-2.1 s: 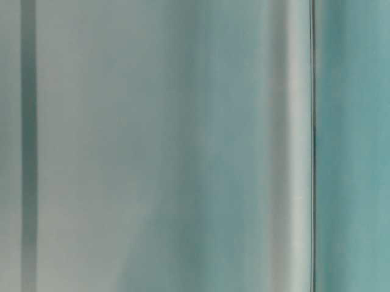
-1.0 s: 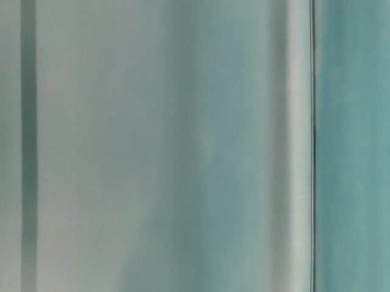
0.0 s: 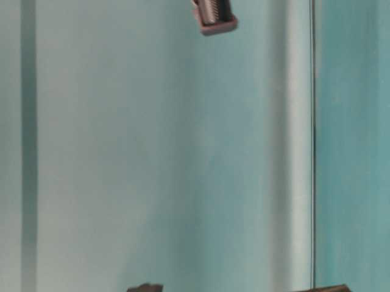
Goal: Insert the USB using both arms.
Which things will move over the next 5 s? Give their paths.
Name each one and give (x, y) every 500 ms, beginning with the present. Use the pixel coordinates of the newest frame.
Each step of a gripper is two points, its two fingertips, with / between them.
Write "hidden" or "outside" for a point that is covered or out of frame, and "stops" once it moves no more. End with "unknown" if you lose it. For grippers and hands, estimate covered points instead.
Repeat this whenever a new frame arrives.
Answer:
right gripper: (347, 287)/(363, 291) (352, 277)/(372, 291) (353, 277)/(373, 291) (352, 276)/(372, 291) outside outside outside outside outside outside outside

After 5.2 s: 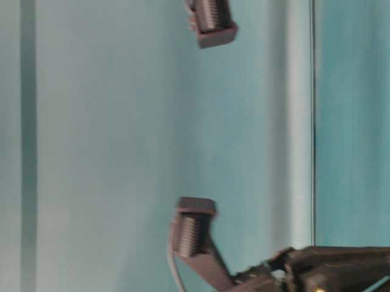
black USB plug with cable: hidden hidden (272, 38) (225, 33) (221, 66) (226, 97) (228, 110) (231, 113) (233, 114) (236, 116) (239, 116)
black USB socket hub with cable: hidden hidden (256, 262) (230, 230) (225, 179) (236, 155) (241, 148) (243, 145) (244, 142) (245, 140) (247, 141)
left gripper: outside outside (273, 37)/(283, 27) (219, 34)/(235, 28) (213, 69)/(231, 63) (217, 100)/(236, 93) (219, 114)/(239, 107) (222, 118)/(241, 111) (226, 120)/(244, 113) (229, 122)/(247, 116) (232, 124)/(250, 117)
right gripper: outside outside (246, 263)/(269, 262) (218, 232)/(243, 230) (214, 177)/(239, 176) (224, 154)/(249, 154) (229, 146)/(255, 147) (231, 143)/(256, 144) (232, 140)/(257, 141) (234, 136)/(258, 137) (236, 136)/(260, 137)

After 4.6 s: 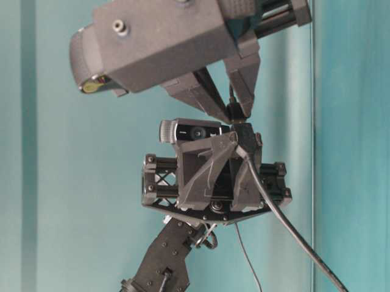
black USB plug with cable: (236, 116) (239, 117) (241, 115) (240, 108) (253, 109) (316, 118) hidden hidden hidden hidden hidden
black USB socket hub with cable: (245, 139) (248, 141) (249, 140) (247, 133) (260, 135) (325, 147) hidden hidden hidden hidden hidden
left gripper: (230, 122)/(248, 116) (232, 124)/(251, 118) (230, 123)/(253, 116) (212, 111)/(254, 103) (205, 80)/(253, 78) (207, 43)/(225, 42) (192, 14)/(200, 10) (197, 12)/(205, 8) (196, 7)/(203, 3) outside outside
right gripper: (234, 136)/(258, 137) (236, 136)/(260, 137) (237, 135)/(261, 136) (235, 128)/(259, 129) (250, 129)/(269, 131) (321, 141)/(331, 143) outside outside outside (334, 151)/(339, 153) (287, 188)/(292, 191)

